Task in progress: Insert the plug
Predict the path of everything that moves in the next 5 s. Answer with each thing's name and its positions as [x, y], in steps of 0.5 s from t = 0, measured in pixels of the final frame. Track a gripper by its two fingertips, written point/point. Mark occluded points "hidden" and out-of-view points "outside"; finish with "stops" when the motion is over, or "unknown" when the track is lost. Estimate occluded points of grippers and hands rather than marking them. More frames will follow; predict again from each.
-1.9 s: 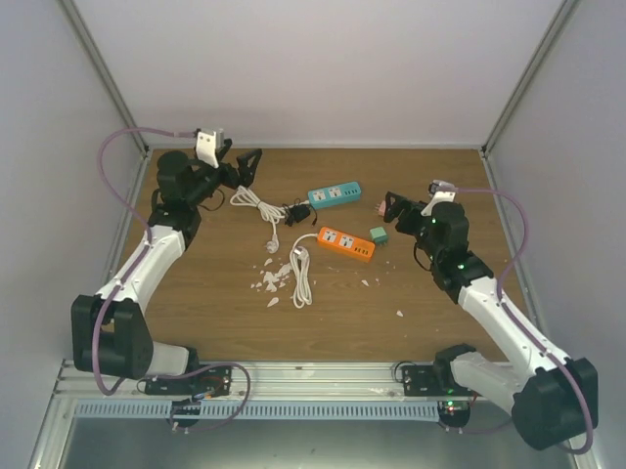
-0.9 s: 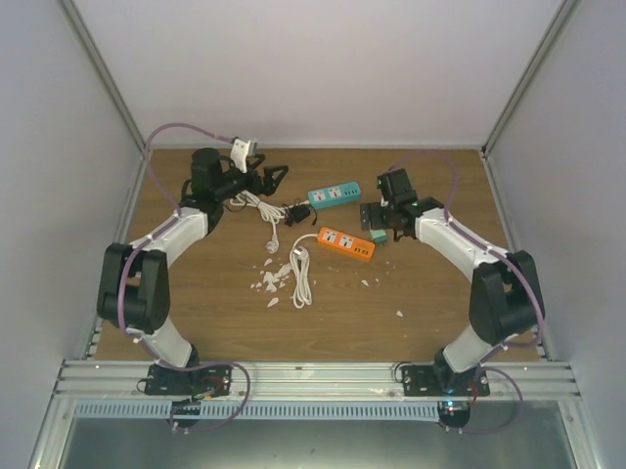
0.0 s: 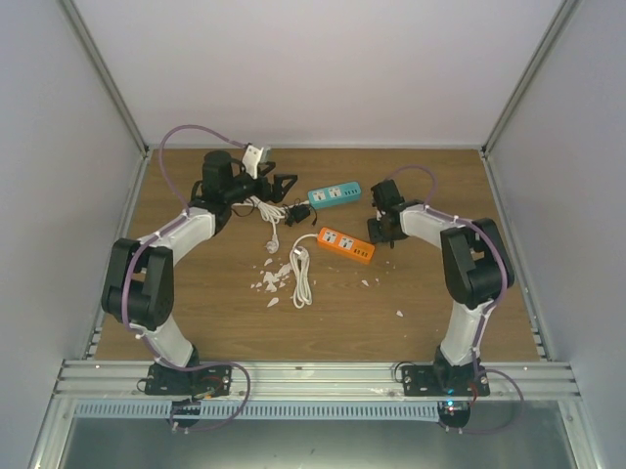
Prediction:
green plug adapter: hidden hidden hidden hidden hidden hidden [340, 281] [338, 278] [335, 268] [331, 278] [330, 280]
robot's left gripper: [275, 165]/[297, 178] [298, 192]/[317, 204] [317, 220]/[331, 228] [327, 234]/[342, 238] [313, 220]/[334, 225] [294, 239]/[319, 243] [288, 239]/[314, 243] [291, 241]/[314, 245] [311, 256]/[322, 258] [311, 258]/[322, 261] [316, 265]/[326, 267]
robot's right gripper: [374, 235]/[390, 233] [375, 235]/[388, 233] [375, 225]/[390, 224] [343, 255]/[357, 250] [336, 284]/[349, 278] [332, 286]/[357, 273] [335, 285]/[355, 275] [336, 283]/[345, 278] [330, 275]/[339, 265] [328, 285]/[336, 274] [326, 287]/[334, 277]

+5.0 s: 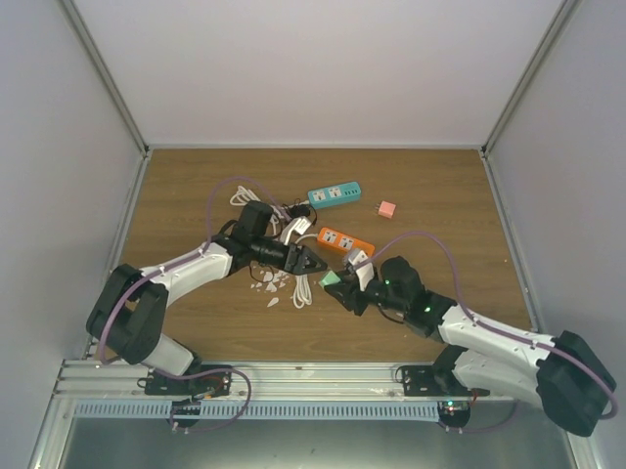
green plug adapter: [330, 280] [330, 282] [328, 285] [326, 287] [326, 288] [328, 288] [317, 270] [291, 250] [287, 248] stops
orange power strip: [346, 245] [346, 245] [346, 245] [346, 245] [346, 245] [346, 245] [346, 245] [346, 245] [345, 248] [330, 279] [325, 290]
robot's left gripper: [315, 265]/[326, 267] [317, 278]/[326, 278] [318, 288]/[327, 287] [318, 292]/[325, 291] [321, 295]/[324, 293] [327, 294]/[330, 294] [312, 261]/[318, 263] [286, 253]/[293, 254] [280, 249]/[286, 250] stops
robot's right gripper: [326, 287]/[334, 276] [324, 290]/[333, 279] [321, 293]/[329, 281] [318, 296]/[326, 284] [319, 297]/[328, 286] [317, 296]/[340, 269] [366, 227]/[395, 225] [328, 232]/[357, 220] [327, 254]/[348, 238] [321, 267]/[334, 257] [316, 283]/[344, 267]

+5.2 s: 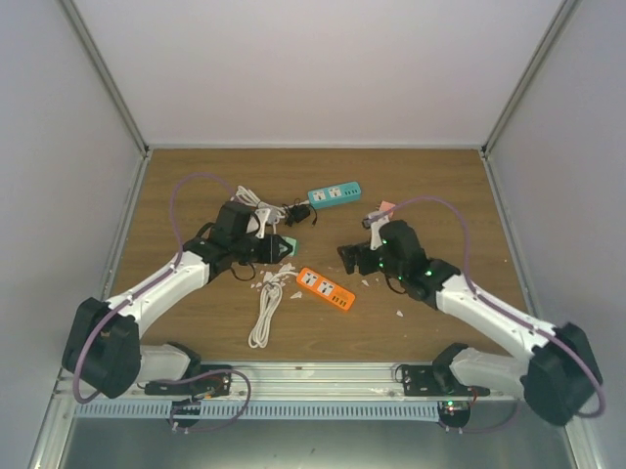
green plug adapter: [289, 246] hidden hidden hidden hidden hidden hidden hidden [333, 279] [333, 271] [325, 270]
robot's left gripper: [283, 248]/[291, 248] [306, 250]/[313, 251] [327, 265]/[330, 274] [335, 259]/[333, 269] [317, 261]/[315, 271] [316, 267]/[314, 277] [321, 272]/[318, 283] [324, 262]/[317, 294] [309, 225]/[317, 271] [291, 207]/[315, 241] [282, 204]/[309, 235]
robot's right gripper: [338, 250]/[370, 240] [368, 255]/[404, 255] [376, 255]/[410, 255] [363, 264]/[393, 257] [346, 292]/[363, 271] [323, 296]/[339, 268] [317, 289]/[325, 271] [317, 289]/[321, 279] [331, 286]/[337, 278] [330, 278]/[337, 272] [321, 277]/[328, 272]

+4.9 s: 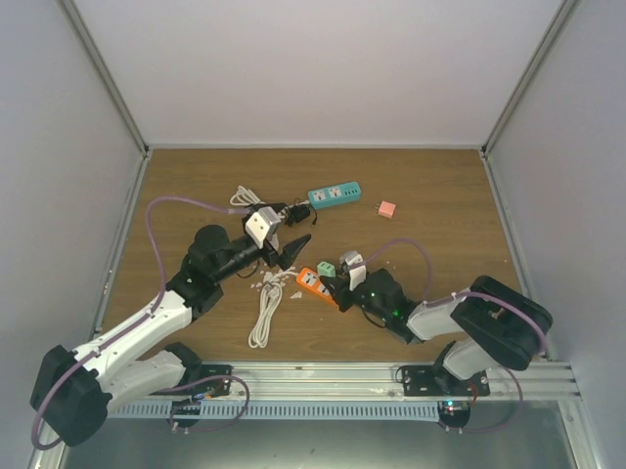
green plug adapter: [326, 270] [325, 270] [329, 272] [331, 271] [330, 272] [330, 278] [329, 276] [331, 279] [334, 283] [335, 283] hidden
robot's left gripper: [283, 204]/[309, 235] [280, 204]/[307, 234] [281, 204]/[308, 233] [292, 210]/[315, 238] [294, 211]/[317, 239] [295, 211]/[317, 239] [310, 226]/[323, 243] [332, 262]/[335, 266] [344, 271]/[347, 274] [342, 275]/[344, 277] [347, 281]/[349, 283]
robot's right gripper: [322, 277]/[328, 272] [319, 277]/[326, 272] [324, 279]/[331, 275] [325, 279]/[332, 274] [324, 279]/[330, 275] [325, 285]/[332, 280] [324, 285]/[330, 280] [325, 286]/[331, 281] [325, 288]/[331, 283] [322, 291]/[333, 281] [320, 294]/[340, 278]

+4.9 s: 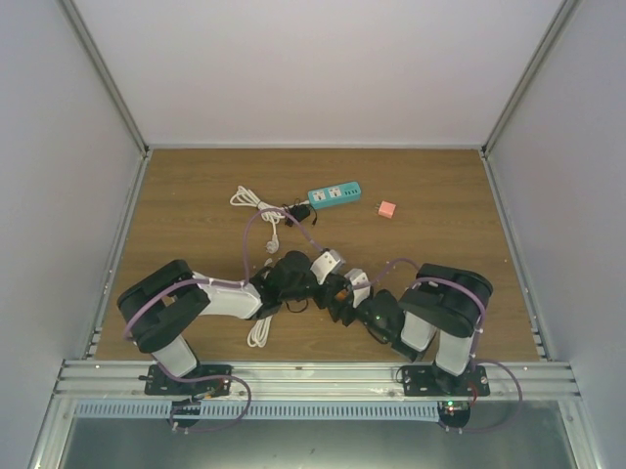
orange power strip: [328, 295] [329, 295] [329, 295] [329, 295] [329, 295] [329, 295] [329, 295] [329, 295] [328, 295] [328, 292] [336, 280]
robot's left gripper: [347, 282]/[349, 283] [345, 280]/[345, 280] [341, 278]/[341, 278] [339, 279]/[339, 279] [335, 279]/[335, 279] [333, 276]/[333, 276] [342, 282]/[342, 282] [326, 262]/[340, 276] [276, 246]/[303, 258] [282, 259]/[297, 265] [293, 264]/[302, 268]
robot's right gripper: [320, 295]/[339, 279] [330, 298]/[350, 283] [358, 261]/[386, 255] [375, 274]/[406, 280] [387, 248]/[418, 256] [382, 253]/[414, 258] [382, 252]/[413, 258] [376, 255]/[407, 258] [346, 260]/[371, 252] [327, 315]/[327, 315] [331, 297]/[331, 297]

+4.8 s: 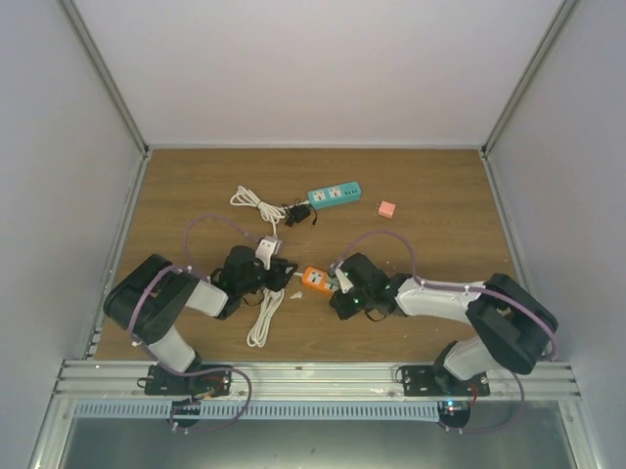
green plug adapter: [335, 279] hidden hidden hidden [357, 247] stops
orange power strip: [330, 286] [351, 267] [356, 258] stops
pink plug adapter: [386, 209] [386, 209] [386, 209] [386, 209] [386, 209] [386, 209] [386, 209] [386, 210] [377, 211] [363, 215] [342, 221]
robot's left gripper: [287, 262]/[297, 266] [313, 259]/[321, 264] [310, 221]/[322, 226] [276, 175]/[301, 188] [272, 180]/[296, 194] [272, 179]/[296, 193] [272, 181]/[296, 195] [273, 183]/[296, 196] stops
robot's right gripper: [331, 303]/[331, 303] [329, 280]/[329, 280] [314, 228]/[334, 215] [372, 178]/[398, 192] [392, 152]/[396, 182] [379, 127]/[394, 153] [386, 200]/[416, 206] [378, 203]/[404, 205] [379, 203]/[395, 204] [345, 212]/[357, 207] [338, 215]/[349, 206]

